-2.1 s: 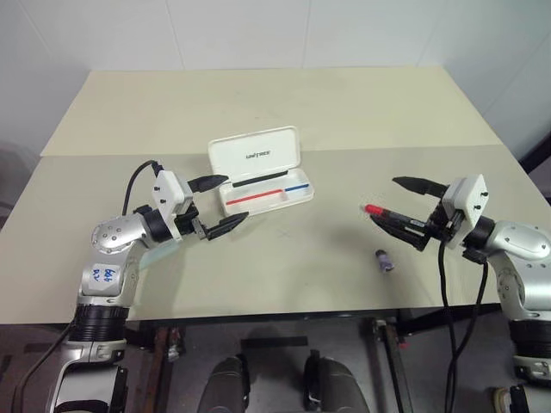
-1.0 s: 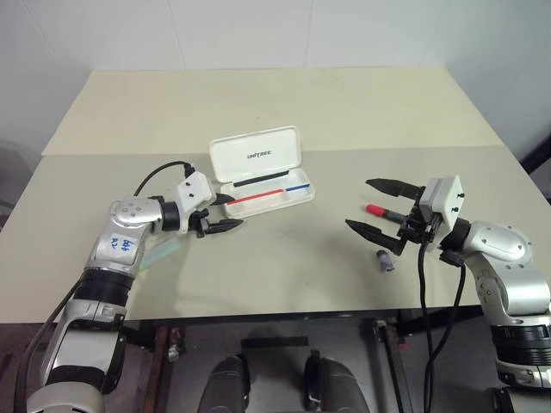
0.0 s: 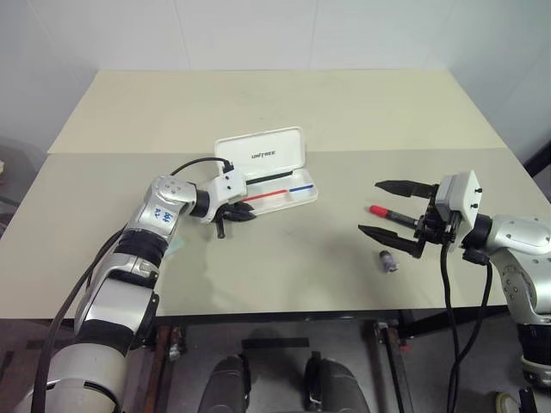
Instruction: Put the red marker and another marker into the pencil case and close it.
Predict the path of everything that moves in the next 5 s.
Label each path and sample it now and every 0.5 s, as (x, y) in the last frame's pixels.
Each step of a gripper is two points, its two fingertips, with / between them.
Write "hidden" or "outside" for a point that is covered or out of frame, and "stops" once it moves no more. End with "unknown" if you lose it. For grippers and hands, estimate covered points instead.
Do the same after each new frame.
white pencil case: (266, 172) (283, 191) (294, 213) (294, 213) (291, 213) (285, 213) (282, 213) (280, 213) (278, 213) (275, 213) (273, 213)
red-capped black marker: (402, 219) (405, 221) (404, 220) (403, 220) (400, 218) (394, 217) (380, 216) (357, 215) (333, 213) (299, 221) (283, 224)
green and pale blue highlighter: (154, 256) (154, 257) hidden (153, 256) (151, 258) (145, 262) (141, 265) (139, 266) (137, 267) (134, 268) (131, 269)
small purple eraser: (388, 262) (392, 264) (391, 263) (390, 263) (388, 261) (383, 259) (379, 258) (377, 257) (376, 257) stops
left gripper: (254, 208)/(257, 217) (263, 227)/(264, 235) (267, 250)/(269, 257) (281, 248)/(278, 282) (281, 224)/(279, 267) (248, 191)/(252, 237) (207, 180)/(215, 225) (205, 188)/(213, 232) (203, 195)/(211, 239) (203, 202)/(212, 244) (202, 204)/(213, 246)
right gripper: (375, 184)/(357, 226) (374, 179)/(356, 221) (368, 179)/(351, 220) (366, 182)/(348, 222) (383, 186)/(366, 222) (398, 199)/(384, 228) (374, 209)/(364, 232) (347, 209)/(343, 225) (321, 208)/(322, 219) (286, 206)/(287, 225) (269, 191)/(271, 227)

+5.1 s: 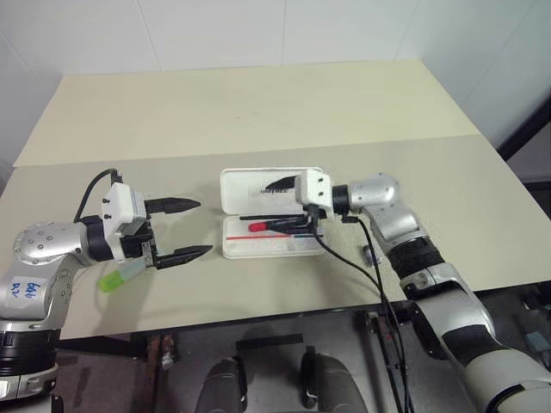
white pencil case: (273, 213) (274, 213) (272, 213) (272, 213) (275, 213) (278, 213) (281, 213) stops
green and pale blue highlighter: (131, 269) (132, 269) (130, 268) (131, 266) (166, 249) (209, 230) (243, 236) (266, 242) stops
left gripper: (201, 204)/(214, 246) (169, 227)/(184, 263) (124, 249)/(143, 278) (134, 253)/(144, 270) (171, 240)/(179, 255) (216, 221)/(222, 238) (247, 227)/(252, 245) (269, 233)/(273, 250) (271, 227)/(273, 261) (256, 219)/(259, 257) (230, 210)/(232, 250)
right gripper: (265, 188)/(268, 228) (288, 195)/(290, 241) (317, 196)/(319, 244) (319, 212)/(326, 263) (324, 212)/(329, 263) (331, 209)/(331, 257) (349, 211)/(342, 258) (361, 213)/(348, 259) (363, 209)/(346, 253) (365, 209)/(343, 248) (374, 219)/(346, 249)

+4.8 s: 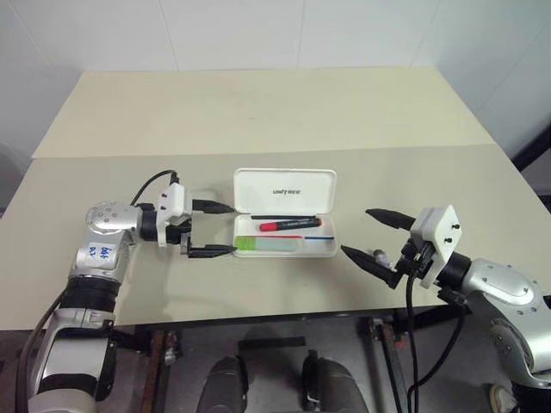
small purple eraser: (382, 259) (382, 259) (372, 252) (356, 241) (340, 230) (323, 237) (314, 246) stops
left gripper: (235, 210)/(238, 249) (224, 210)/(224, 251) (220, 210)/(221, 252) (220, 210)/(222, 253) (220, 210)/(223, 254) (223, 213)/(227, 257) (224, 213)/(229, 257) (219, 210)/(225, 253) (205, 213)/(206, 217) (194, 195)/(195, 199) (226, 187)/(227, 191)
right gripper: (365, 211)/(340, 246) (387, 230)/(356, 253) (381, 234)/(355, 250) (358, 229)/(343, 242) (336, 225)/(332, 235) (320, 232)/(318, 242) (310, 221)/(306, 250) (334, 206)/(330, 248) (361, 203)/(353, 244) (360, 196)/(350, 237) (358, 199)/(346, 239)

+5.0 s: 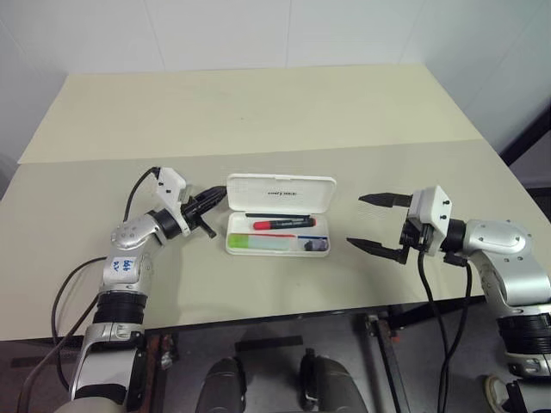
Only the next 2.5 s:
white pencil case: (280, 215) (284, 239) stops
red-capped black marker: (284, 224) (286, 241) hidden hidden hidden hidden
green and pale blue highlighter: (260, 243) (269, 252) hidden hidden hidden hidden
left gripper: (226, 187)/(227, 191) (244, 215)/(245, 219) (268, 237)/(269, 241) (277, 241)/(277, 245) (250, 218)/(254, 236) (214, 217)/(228, 256)
right gripper: (358, 199)/(346, 239) (359, 201)/(345, 241) (365, 207)/(346, 246) (366, 208)/(345, 246) (362, 204)/(342, 240) (359, 196)/(343, 233)

